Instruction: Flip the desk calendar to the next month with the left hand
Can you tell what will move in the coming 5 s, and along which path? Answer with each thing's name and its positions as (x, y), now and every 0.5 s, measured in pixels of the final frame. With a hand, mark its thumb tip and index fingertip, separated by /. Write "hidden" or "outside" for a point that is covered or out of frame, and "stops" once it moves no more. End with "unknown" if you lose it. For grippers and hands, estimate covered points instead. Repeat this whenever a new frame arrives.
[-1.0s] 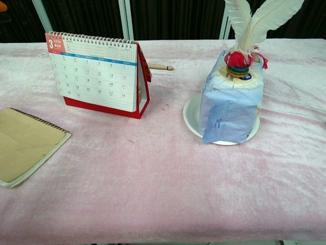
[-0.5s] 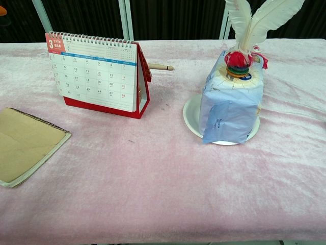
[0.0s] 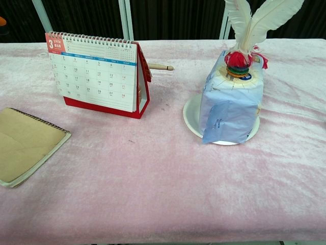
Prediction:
red spiral-bound desk calendar: (99, 75) (99, 75) (99, 75) (99, 75) (99, 75) (99, 75) (99, 74) (101, 73) (104, 72) (104, 70) (103, 67)
robot hand with orange fingertips: outside outside outside (39, 119)/(34, 85) (53, 125)/(49, 90) (66, 128)/(62, 92) (68, 124)/(64, 91) (70, 121)/(65, 87) (81, 123)/(76, 86) (93, 110)/(93, 68) (98, 78)/(104, 30)

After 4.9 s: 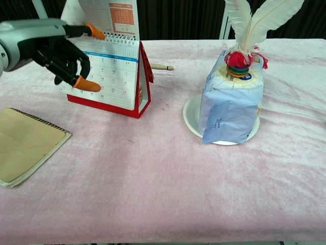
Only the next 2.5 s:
robot hand with orange fingertips: (99, 89)/(104, 38) (95, 36)/(103, 0) (76, 61)/(103, 10) (57, 70)/(85, 29) (59, 53)/(84, 7) outside

